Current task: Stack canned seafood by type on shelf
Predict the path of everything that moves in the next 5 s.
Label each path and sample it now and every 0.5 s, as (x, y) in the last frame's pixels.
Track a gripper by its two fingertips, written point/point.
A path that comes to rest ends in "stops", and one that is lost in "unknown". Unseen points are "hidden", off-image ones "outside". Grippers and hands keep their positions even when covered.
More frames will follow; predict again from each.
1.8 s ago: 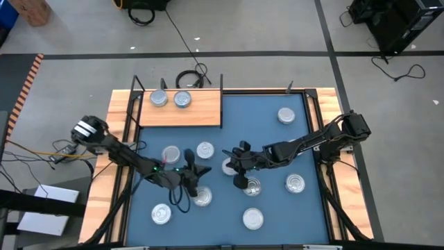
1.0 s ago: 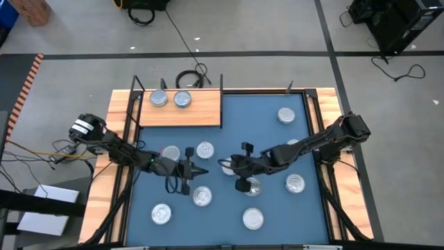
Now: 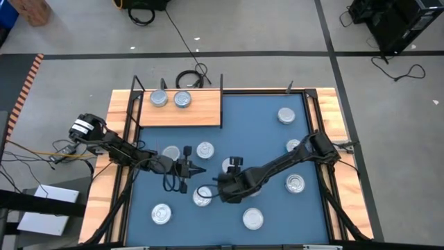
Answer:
silver can with blue label: (230, 167) (227, 164) (223, 162) (219, 159) (216, 162) (215, 162) (213, 158) (209, 152) (204, 143) (202, 123) (203, 116)
robot's left gripper: (206, 171)/(206, 171) (206, 170)/(206, 170) (207, 165)/(207, 167) (208, 161)/(209, 170) (210, 161)/(210, 172) (212, 162)/(211, 170) (212, 163)/(211, 168) (208, 157)/(208, 160) (202, 141)/(202, 145) (199, 120)/(200, 125) (201, 110)/(202, 116)
robot's right gripper: (227, 179)/(228, 173) (229, 174)/(229, 172) (223, 170)/(223, 170) (220, 167)/(220, 167) (217, 169)/(217, 169) (216, 170)/(216, 170) (215, 172)/(215, 172) (216, 174)/(216, 173) (220, 173)/(220, 172) (223, 173)/(223, 172) (224, 173)/(224, 173)

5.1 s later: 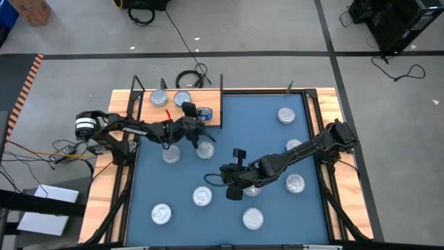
silver can with blue label: (203, 115) (204, 112) (205, 111) (208, 112) (209, 111) (209, 111) (209, 106) (207, 100) stops
robot's left gripper: (201, 111)/(202, 116) (201, 108)/(202, 113) (203, 108)/(203, 114) (202, 103)/(203, 112) (198, 107)/(199, 116) (206, 112)/(206, 112) (207, 108)/(207, 108) (205, 103)/(205, 103) (205, 101)/(205, 101) (207, 98)/(207, 98) (204, 116)/(204, 116)

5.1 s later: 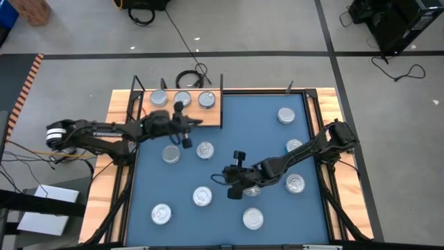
silver pull-tab can: (162, 214) (162, 214) (162, 214) (162, 214) (162, 214) (162, 214) (165, 209) (174, 198) (185, 185) (197, 173) (197, 175)
robot's left gripper: (202, 121)/(202, 122) (198, 144)/(198, 144) (194, 161)/(194, 161) (193, 170)/(193, 171) (177, 197)/(177, 197) (168, 201)/(166, 206) (166, 204)/(166, 206) (173, 199)/(173, 199) (188, 174)/(188, 174) (200, 162)/(200, 162) (201, 167)/(201, 168)
robot's right gripper: (223, 173)/(223, 173) (211, 177)/(211, 176) (211, 170)/(211, 169) (213, 170)/(213, 170) (215, 174)/(215, 173) stops

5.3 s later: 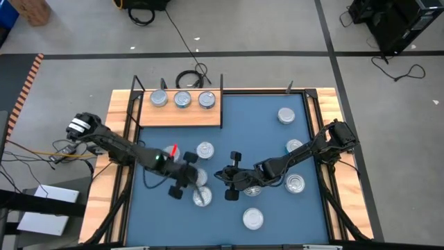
silver pull-tab can: (198, 177) (198, 177) (197, 174) (201, 172) (205, 170) (207, 169) (209, 168) (211, 167) stops
robot's left gripper: (197, 177)/(194, 182) (194, 181)/(191, 187) (194, 182)/(194, 182) (198, 179)/(198, 179) (204, 176)/(204, 176) (206, 174)/(206, 174) (208, 174)/(208, 174) (209, 172)/(209, 172) stops
robot's right gripper: (217, 174)/(217, 173) (217, 174)/(217, 173) (217, 174)/(217, 173) (218, 181)/(218, 173) (216, 180)/(215, 170) (216, 178)/(214, 168) stops

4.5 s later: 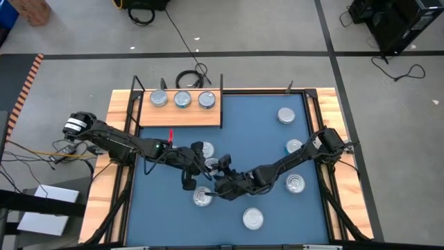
silver pull-tab can: (212, 167) (212, 166) (213, 167) (213, 167) (213, 168) (210, 162) (206, 156) (202, 140) (198, 125) (199, 117) (195, 124)
robot's left gripper: (210, 171)/(210, 171) (212, 171)/(212, 171) (212, 171)/(212, 171) (212, 171)/(212, 171) (212, 170)/(211, 172) (201, 166)/(200, 171) (189, 157)/(188, 161) (184, 157)/(183, 157) (183, 152)/(183, 152) stops
robot's right gripper: (214, 177)/(212, 166) (214, 176)/(212, 166) (212, 175)/(210, 165) (217, 172)/(215, 164) (217, 172)/(216, 166) (216, 170)/(214, 164) (210, 160)/(209, 154) (205, 145)/(204, 139) (202, 129)/(201, 123) (204, 118)/(203, 112) (198, 131)/(196, 125)

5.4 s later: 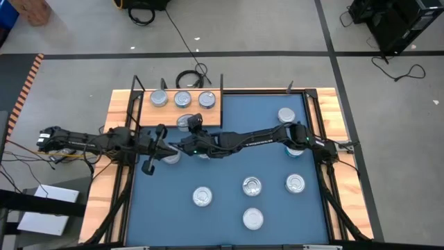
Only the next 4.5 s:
silver pull-tab can: (187, 123) (192, 120) (196, 117) (199, 115) (202, 115) (204, 115) (204, 115) hidden hidden (204, 116)
robot's right gripper: (191, 126)/(189, 121) (197, 118)/(195, 113) (199, 114)/(198, 109) (202, 118)/(203, 112) (206, 118)/(206, 113) (205, 124)/(206, 113) (205, 125)/(208, 114) (192, 118)/(194, 113) (193, 113)/(193, 113) (196, 113)/(196, 113)

